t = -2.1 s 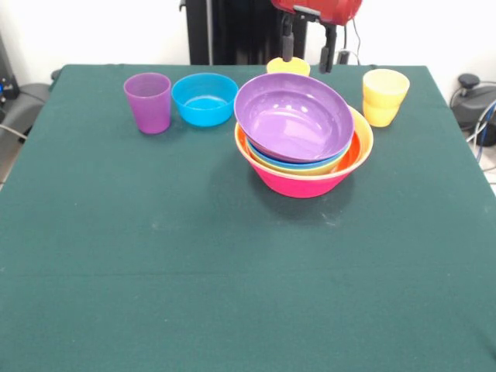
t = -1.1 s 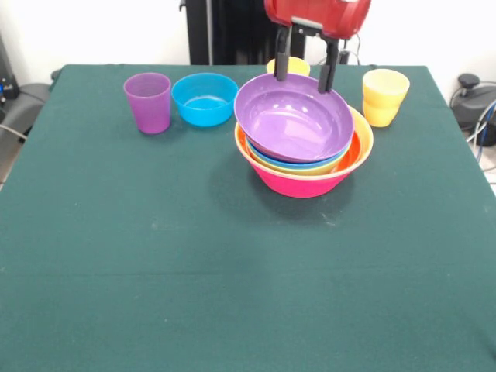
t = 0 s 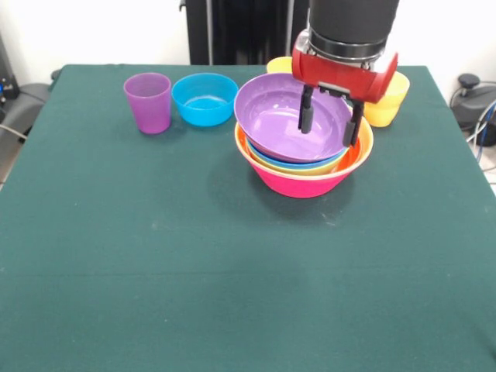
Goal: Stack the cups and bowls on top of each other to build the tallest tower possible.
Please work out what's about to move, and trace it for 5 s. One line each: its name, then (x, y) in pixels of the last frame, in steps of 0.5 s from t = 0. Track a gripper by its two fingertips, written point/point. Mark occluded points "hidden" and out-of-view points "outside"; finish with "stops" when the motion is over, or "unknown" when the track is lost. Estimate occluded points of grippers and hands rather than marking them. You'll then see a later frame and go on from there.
gripper: (344, 146)/(312, 135) (342, 156)/(310, 145) (341, 161)/(309, 150) (340, 161)/(308, 151) (341, 161)/(309, 150) (347, 110)/(312, 100) (364, 57)/(323, 48) (340, 73)/(303, 65) (313, 110)/(281, 104) (337, 75)/(304, 70) outside

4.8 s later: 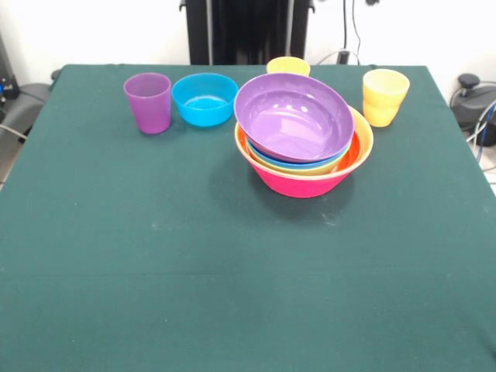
gripper: (360, 22)/(324, 17) outside outside outside (347, 7)/(309, 2) (298, 14)/(262, 8) (216, 32)/(185, 23) (191, 52)/(161, 45) (206, 58)/(178, 53) (232, 49)/(205, 46) (225, 65)/(199, 62)

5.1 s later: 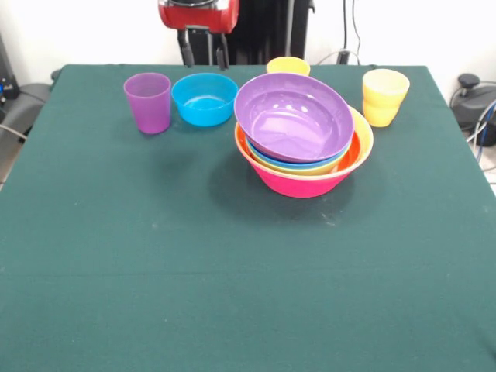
gripper: (220, 72)/(195, 70) (222, 84)/(198, 83) (225, 86)/(201, 85) (218, 81)/(194, 80) (217, 72)/(192, 71) (229, 73)/(204, 73) (232, 72)/(206, 72) (240, 70)/(215, 71) (249, 74)/(225, 76) (267, 83)/(244, 87) (273, 86)/(251, 90)

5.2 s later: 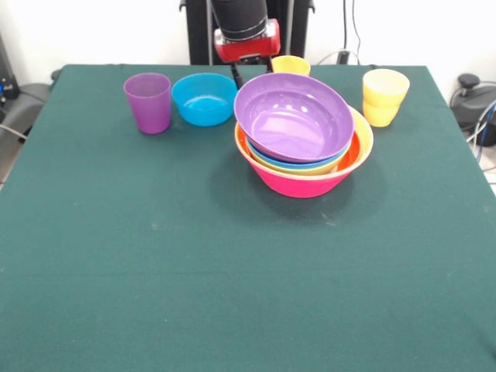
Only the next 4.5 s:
gripper: (271, 86)/(249, 90) (265, 86)/(243, 90) (255, 85)/(232, 87) (258, 85)/(235, 88) (266, 87)/(244, 90) (258, 86)/(235, 89) (246, 90)/(224, 92) (241, 97)/(219, 98) (240, 109)/(218, 111) (231, 114)/(226, 114)

